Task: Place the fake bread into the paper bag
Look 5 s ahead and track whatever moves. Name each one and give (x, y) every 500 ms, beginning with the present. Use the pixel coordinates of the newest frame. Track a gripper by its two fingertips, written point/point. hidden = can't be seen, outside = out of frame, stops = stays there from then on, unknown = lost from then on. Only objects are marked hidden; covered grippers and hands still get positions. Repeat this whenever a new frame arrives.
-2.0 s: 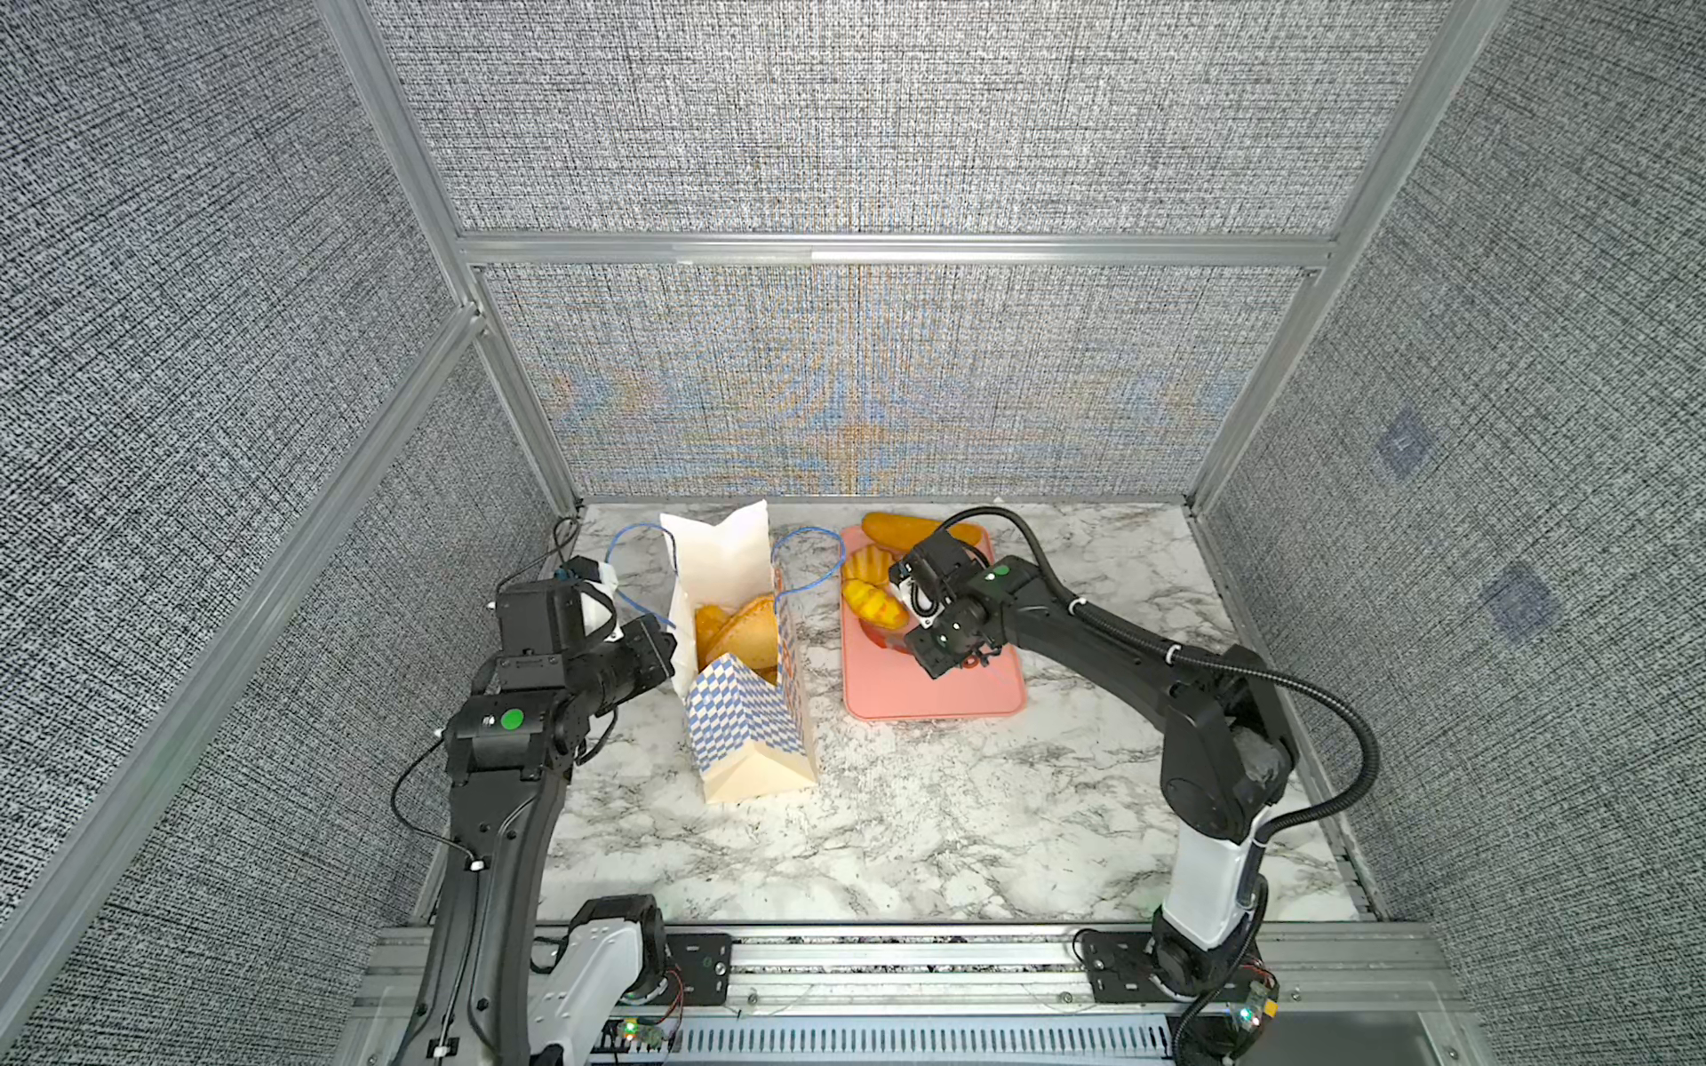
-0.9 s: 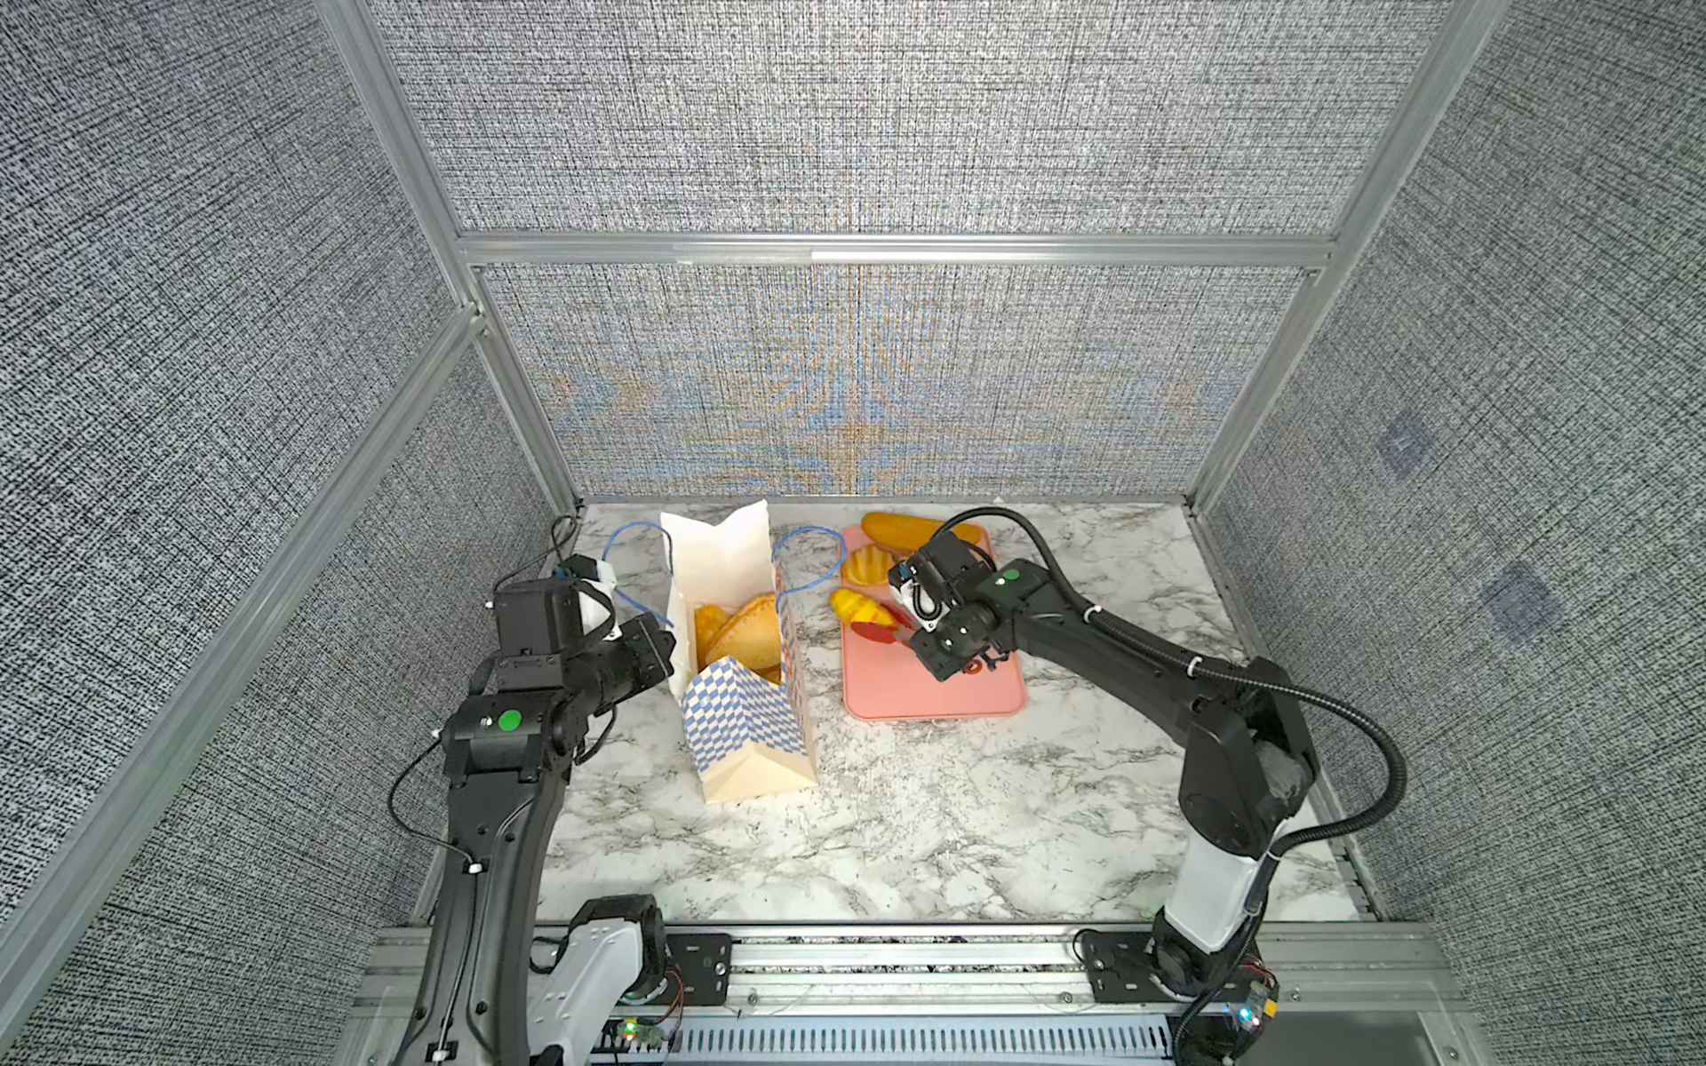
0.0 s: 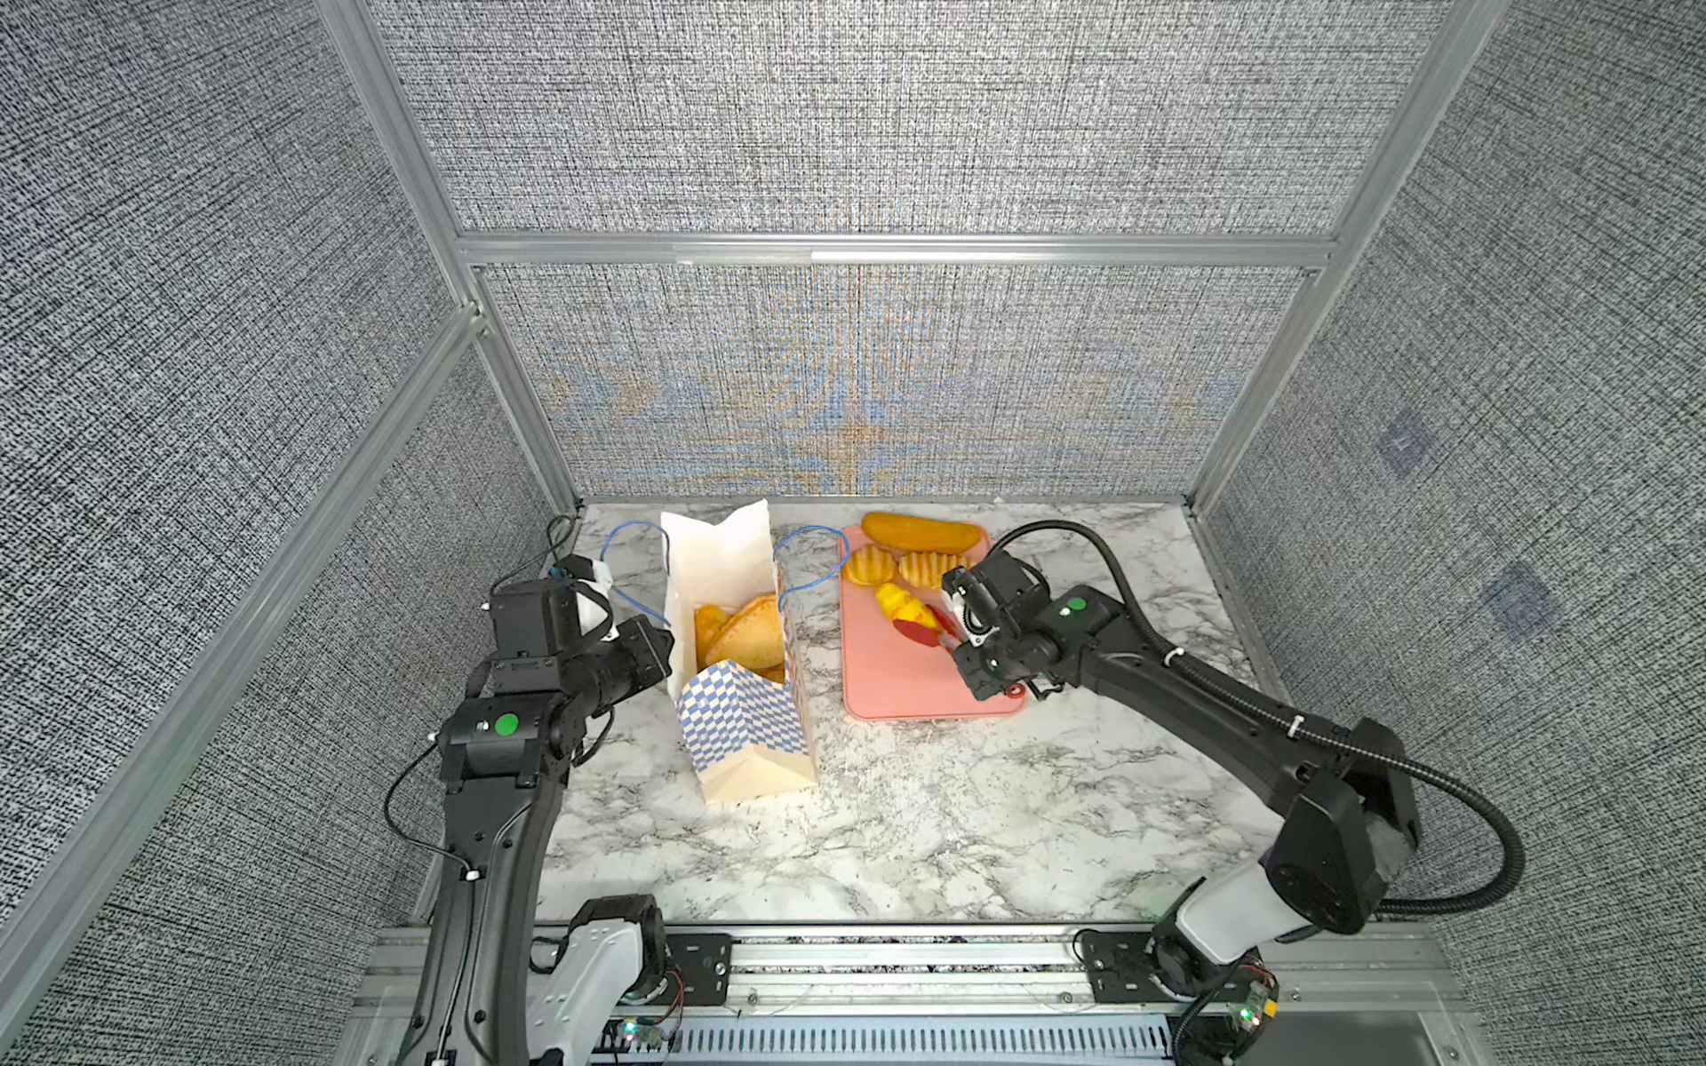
yellow croissant: (906, 608) (921, 575) (940, 534) (951, 500) (934, 471) (881, 458) (807, 470) (747, 496) (721, 527) (720, 549) (733, 562)
red-tipped tongs: (962, 656) (978, 633) (1000, 606) (1013, 583) (1008, 563) (966, 556) (899, 563) (844, 579) (822, 600) (814, 614) (817, 622)
robot's right gripper: (968, 670)/(986, 660) (983, 651)/(1004, 643) (1005, 628)/(1028, 621) (1013, 604)/(1036, 598) (1013, 584)/(1036, 579) (981, 577)/(1003, 570) (908, 596)/(929, 585) (864, 611)/(886, 597) (836, 635)/(858, 619) (827, 647)/(851, 628) (827, 658)/(853, 638)

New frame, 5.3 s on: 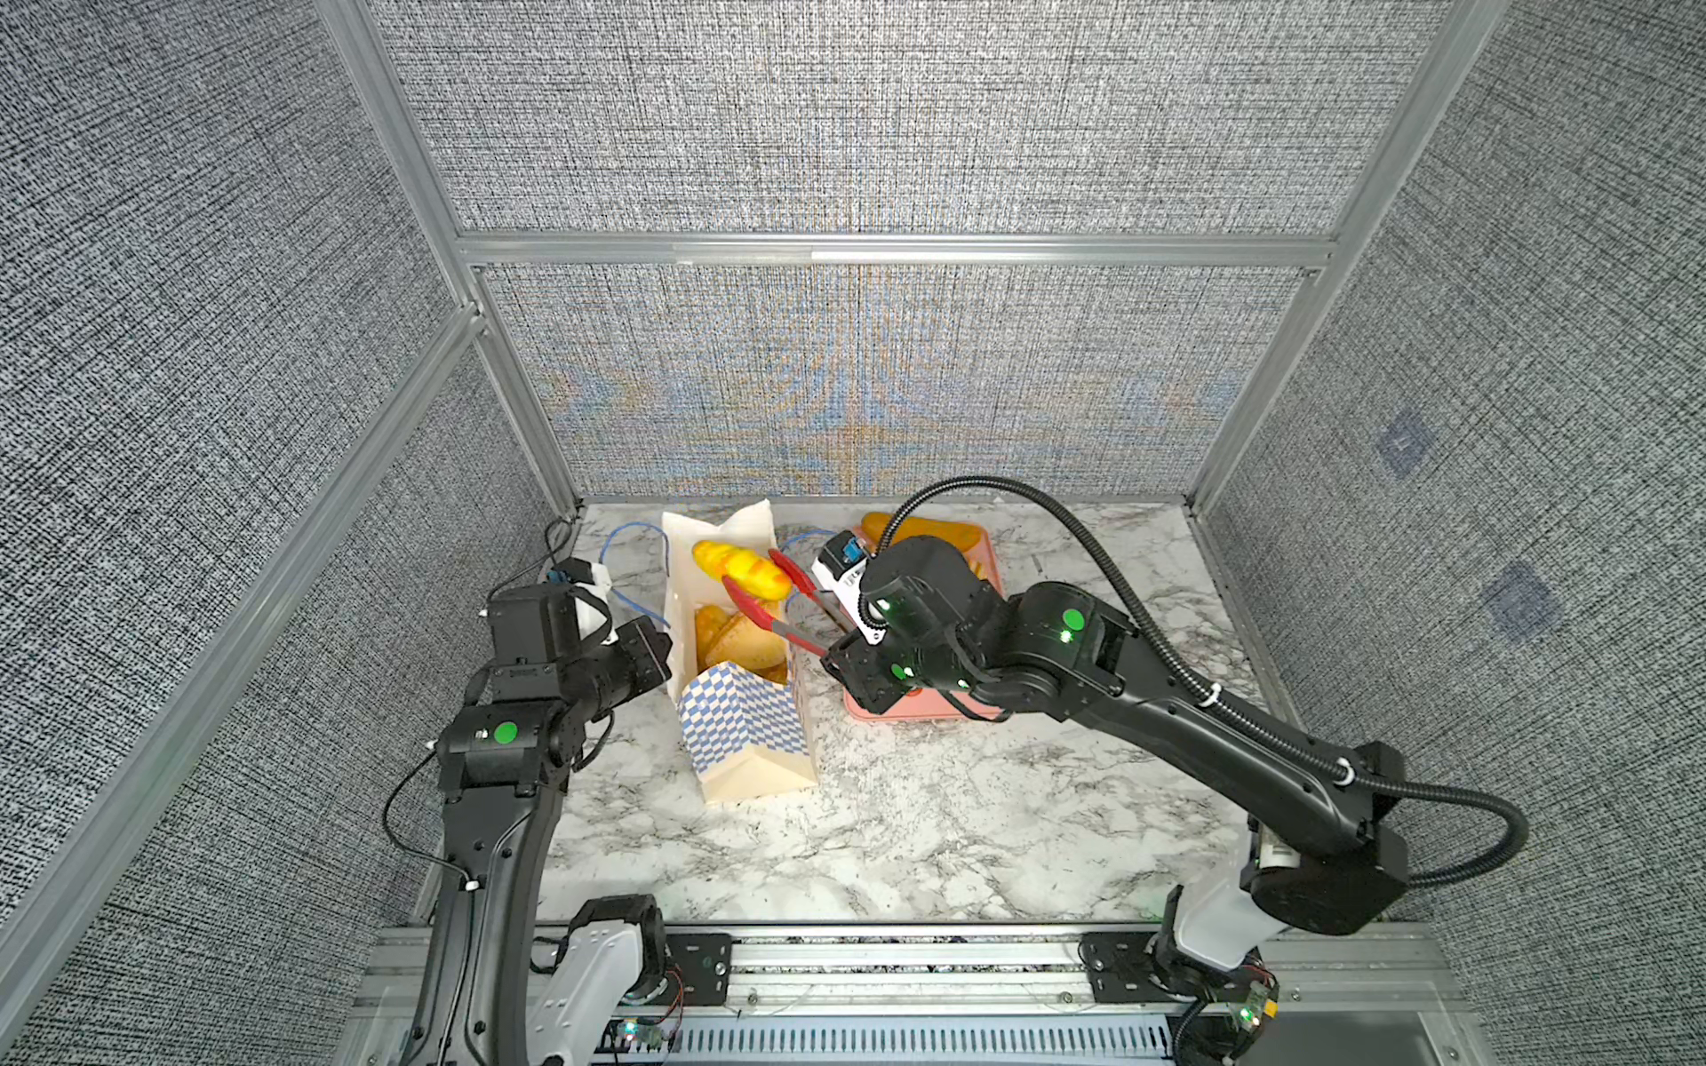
yellow croissant: (741, 570) (754, 656) stops
red-tipped tongs: (818, 626) (818, 621) (861, 581) (978, 563) (1030, 580) (1024, 584) (1008, 576) (994, 573) (994, 591) (964, 622) (950, 628)
robot's right gripper: (825, 660)/(857, 635) (827, 656)/(861, 629) (865, 614)/(902, 588) (985, 578)/(1025, 565) (1021, 600)/(1056, 601) (1006, 594)/(1036, 600) (989, 587)/(1016, 592) (982, 586)/(1008, 591) (979, 603)/(1004, 607) (955, 639)/(981, 641) (946, 649)/(975, 646)

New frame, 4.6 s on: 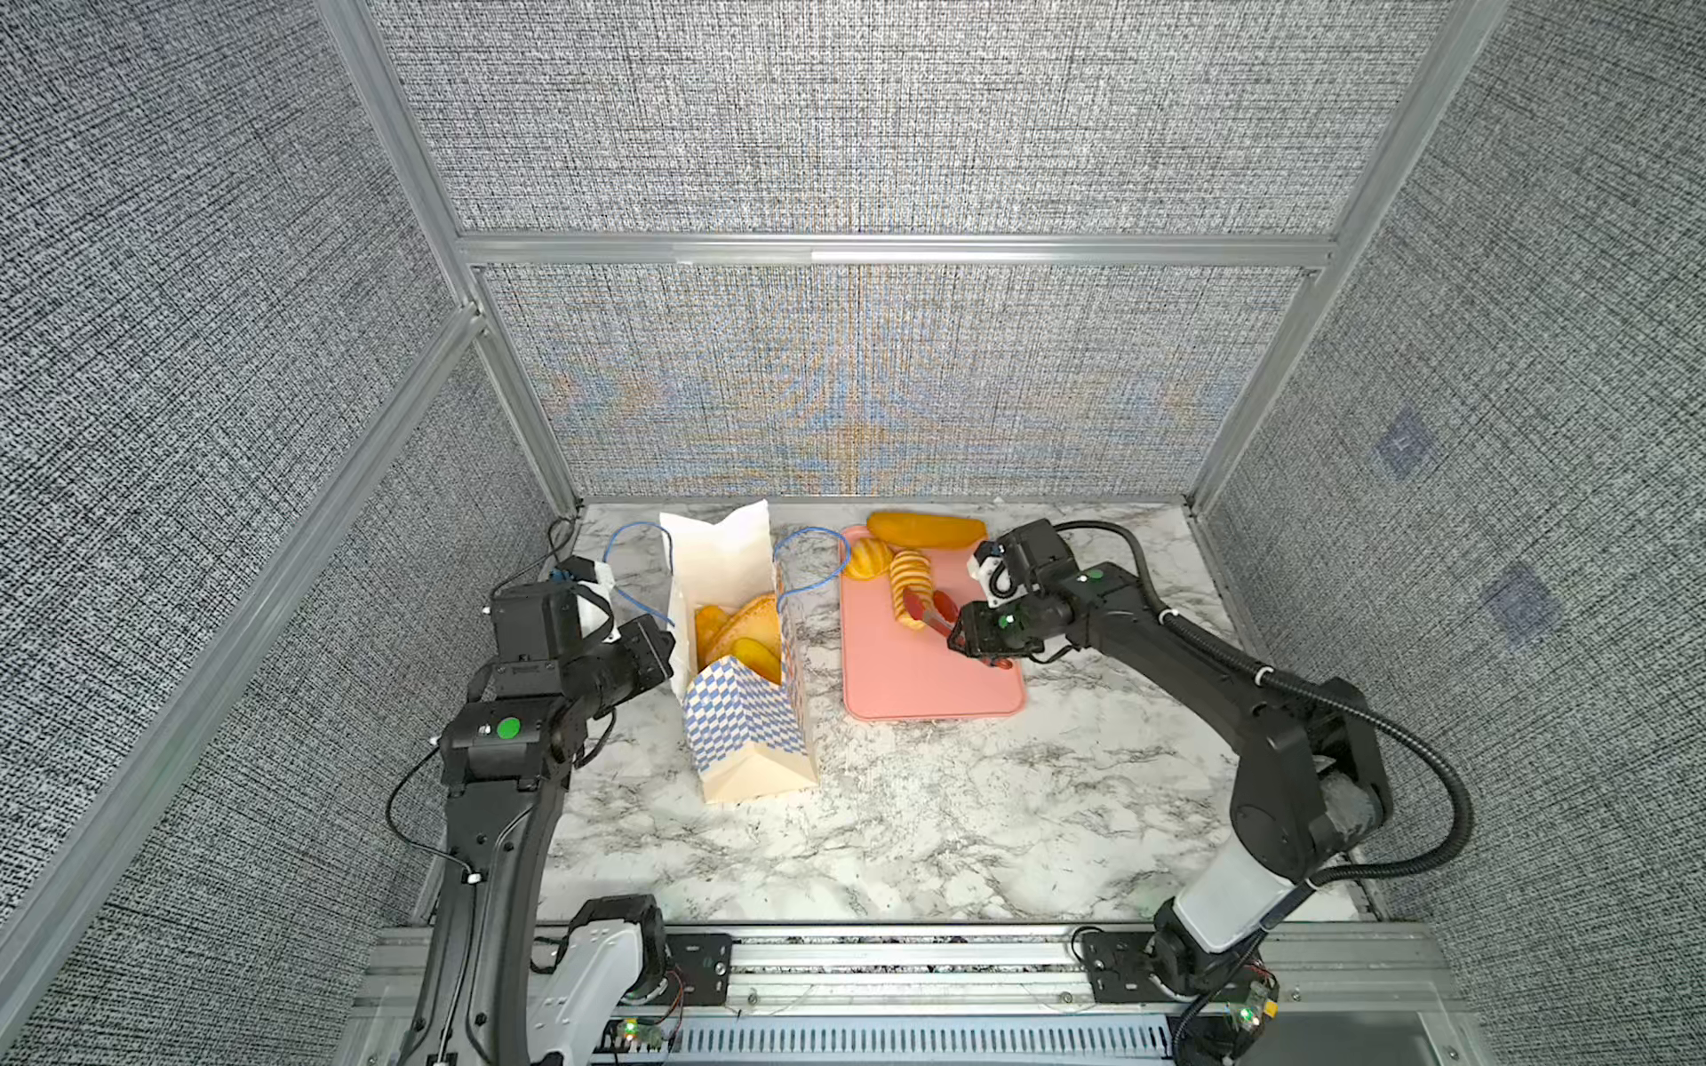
striped spiral bread: (912, 586) (912, 585) (912, 584) (914, 584) (914, 584) (916, 588) (919, 572) (926, 555) (934, 522) (940, 480) (935, 452)
red-tipped tongs: (957, 629) (948, 627) (940, 626) (939, 627) (942, 631) (950, 640) (956, 629) (965, 620) (980, 599) (992, 573) (993, 554)
robot's right gripper: (951, 643)/(977, 643) (941, 650)/(971, 647) (927, 643)/(961, 639) (929, 645)/(962, 641) (938, 645)/(962, 642) (953, 656)/(973, 654) (960, 647)/(981, 645) (971, 638)/(993, 636) (984, 621)/(1006, 619) (996, 592)/(1018, 592) (1000, 576)/(1023, 576)

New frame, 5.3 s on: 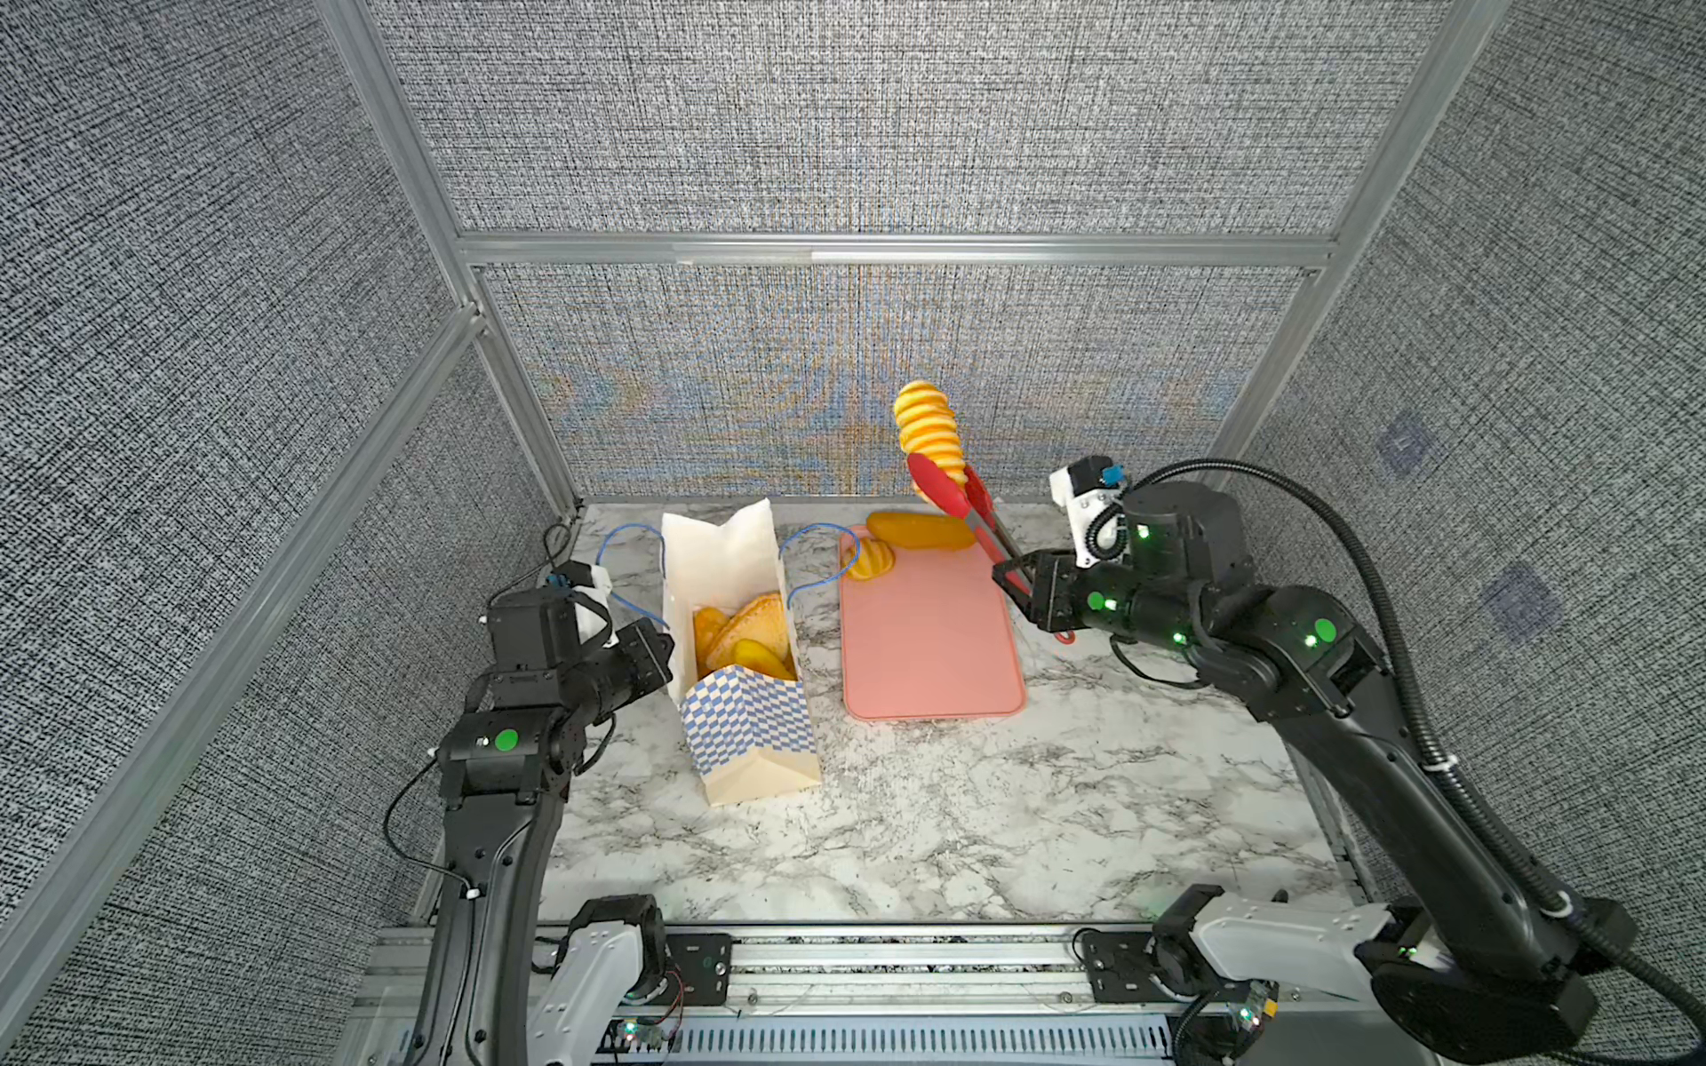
striped spiral bread: (930, 437) (891, 438) (840, 448) (795, 472) (755, 512) (734, 554) (730, 573) hidden hidden hidden hidden
red-tipped tongs: (992, 544) (962, 547) (920, 554) (882, 570) (847, 600) (826, 633) (821, 646) (819, 643) (825, 632) (863, 591) (932, 551)
robot's right gripper: (995, 571)/(1016, 570) (966, 573)/(987, 570) (926, 581)/(947, 575) (894, 599)/(916, 589) (862, 633)/(884, 619) (840, 664)/(862, 648) (836, 677)/(860, 657) (832, 682)/(865, 655) (830, 672)/(863, 645) (867, 622)/(904, 597) (934, 584)/(972, 568)

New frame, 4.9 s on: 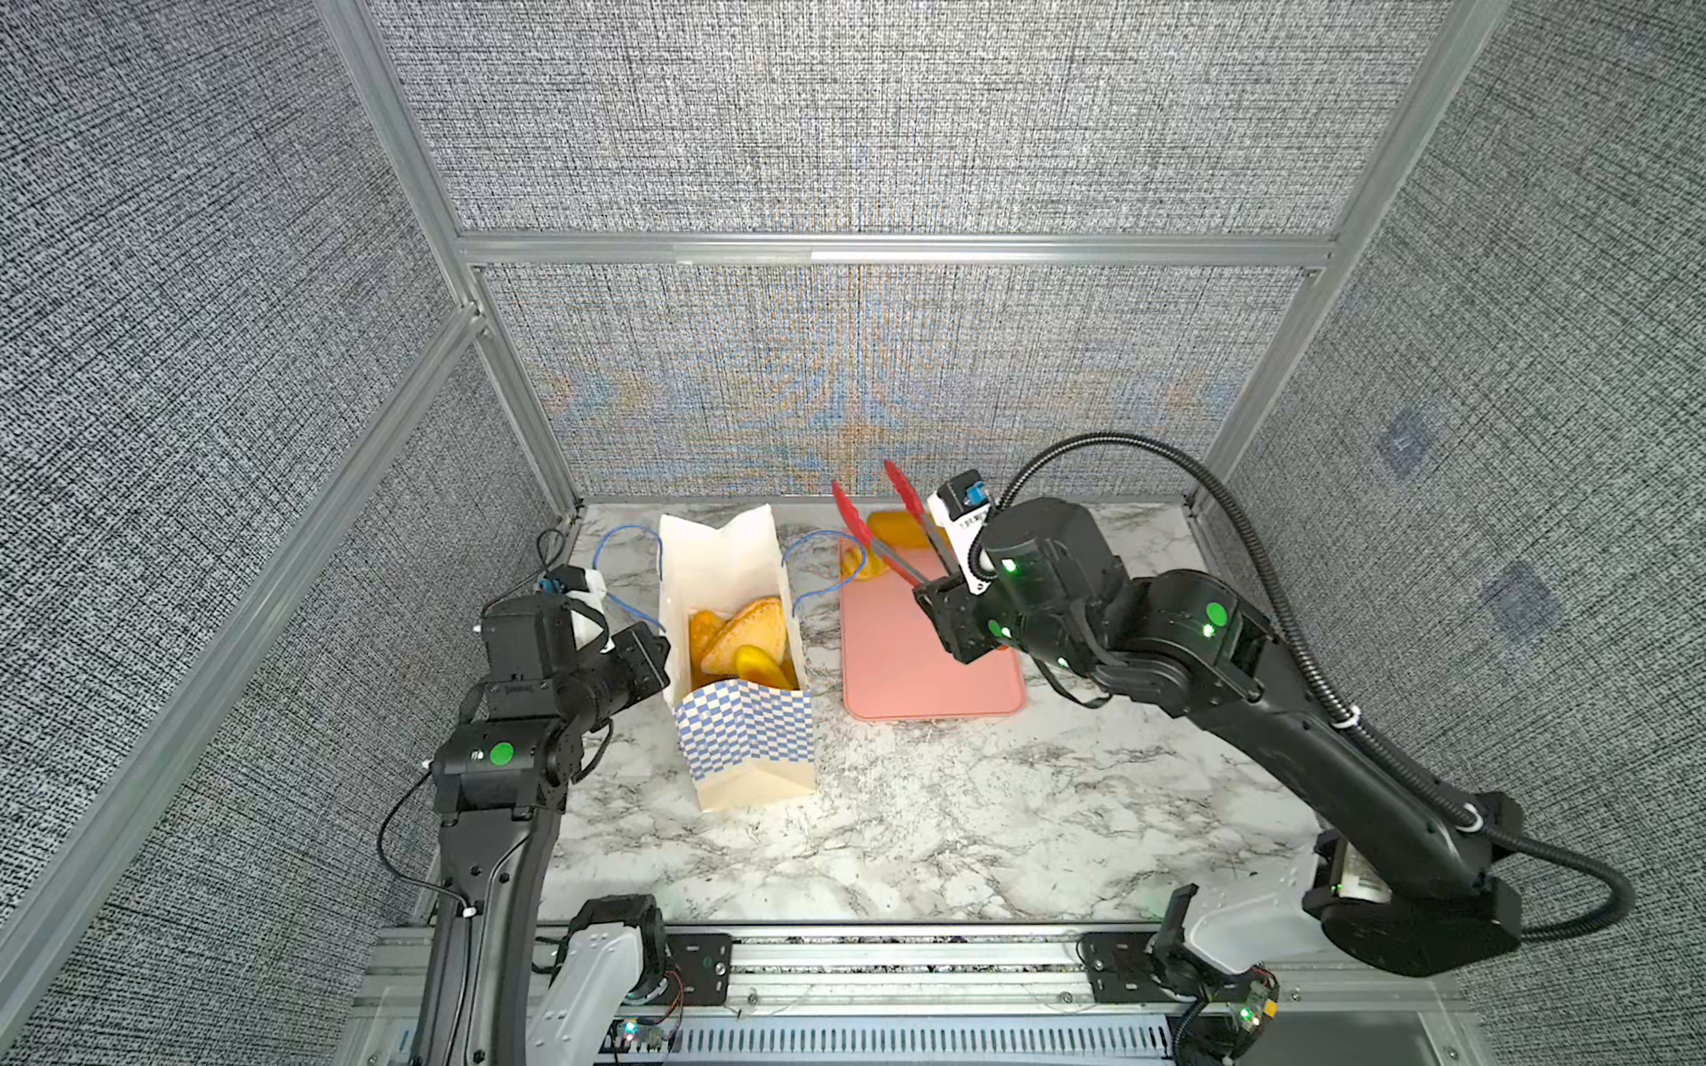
red-tipped tongs: (914, 557) (956, 554) (976, 566) (1021, 562) (1008, 554) (1007, 551) (1002, 549) (997, 555) (997, 559) (1012, 558) (1024, 555)
robot's right gripper: (918, 590)/(956, 571) (963, 587)/(999, 578) (963, 585)/(996, 582) (1006, 571)/(1031, 584) (990, 551)/(1007, 570) (987, 546)/(1000, 569) (980, 542)/(992, 564) (972, 546)/(983, 567) (975, 555)/(982, 571) (997, 561)/(1002, 574) (1010, 559)/(1015, 571)

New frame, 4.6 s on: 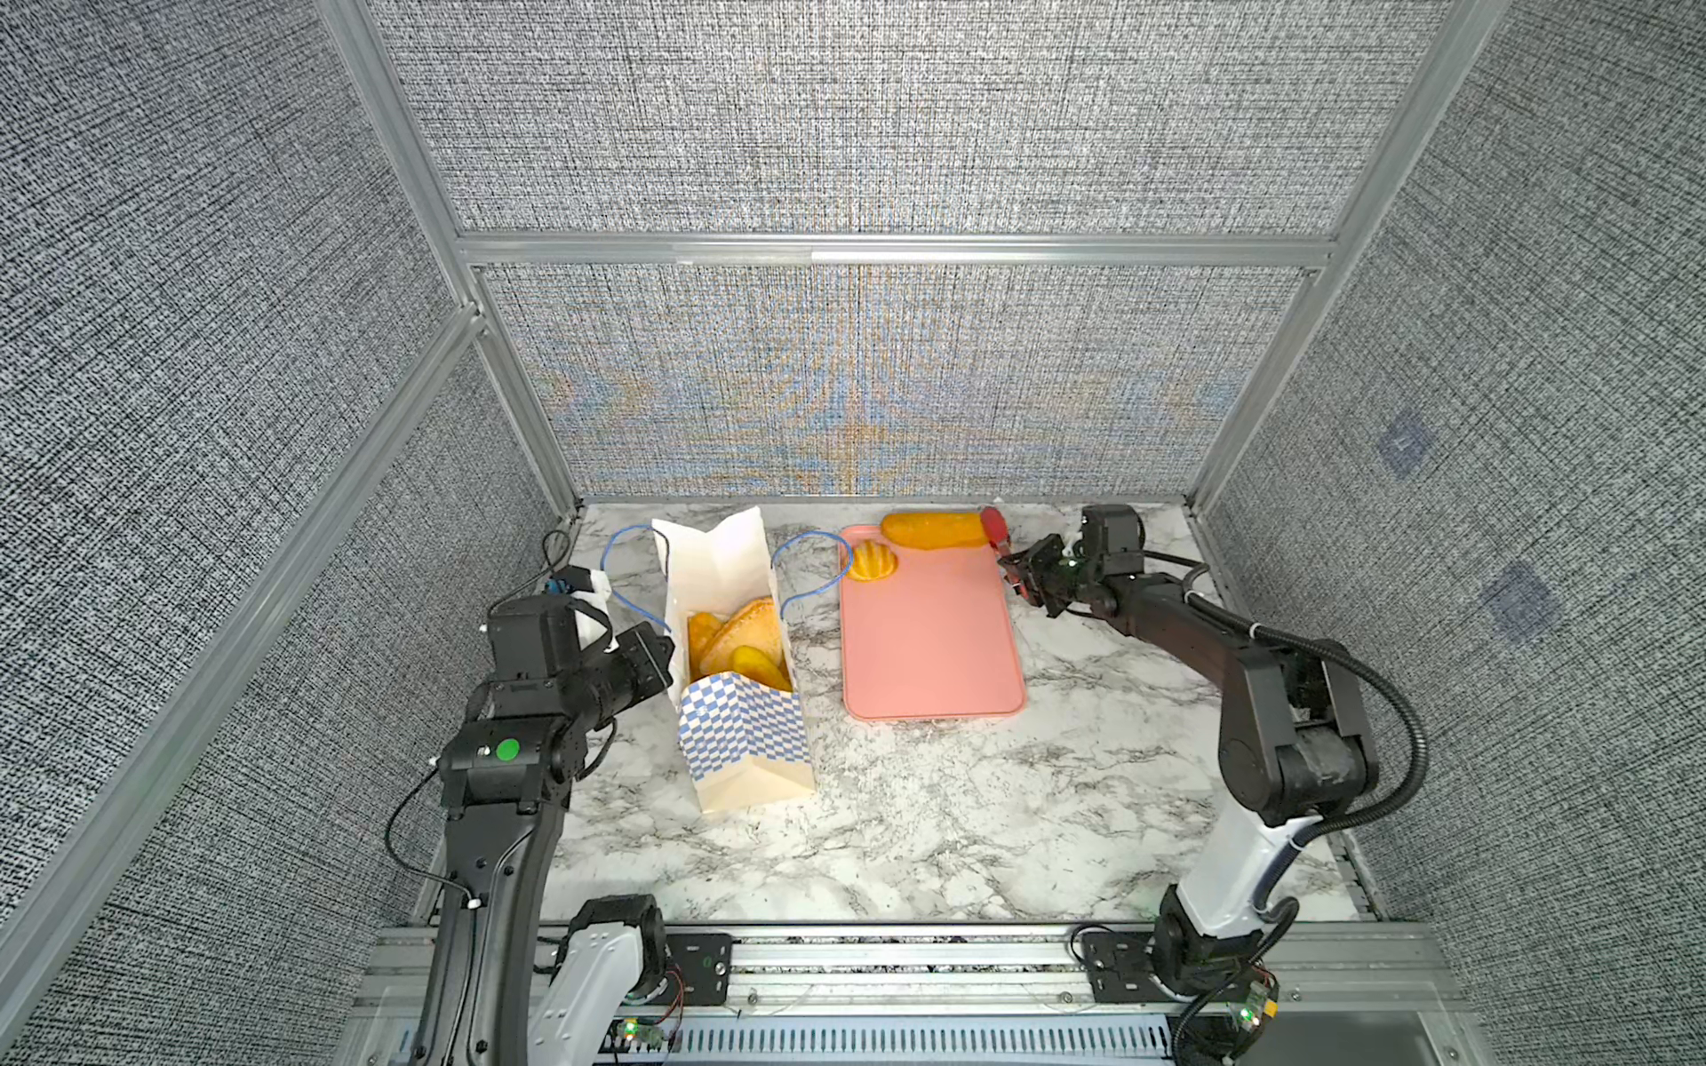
long orange bread loaf: (941, 530) (948, 526) (959, 536) (956, 546) (953, 542) (949, 520) (949, 490) (922, 458) (860, 447) (796, 501) (744, 557)
red-tipped tongs: (1016, 557) (1027, 555) (1040, 560) (1031, 562) (1025, 557) (1021, 544) (1024, 520) (1008, 490) (961, 479) (892, 514) (832, 552)
robot's right gripper: (999, 561)/(1005, 574) (1014, 560)/(1020, 571) (1033, 577)/(1043, 585) (1027, 580)/(1041, 585) (1023, 577)/(1039, 578) (1021, 565)/(1039, 563) (1028, 550)/(1046, 547) (1014, 529)/(1033, 524) (975, 521)/(995, 512) (893, 547)/(912, 533) (851, 597)/(867, 581)

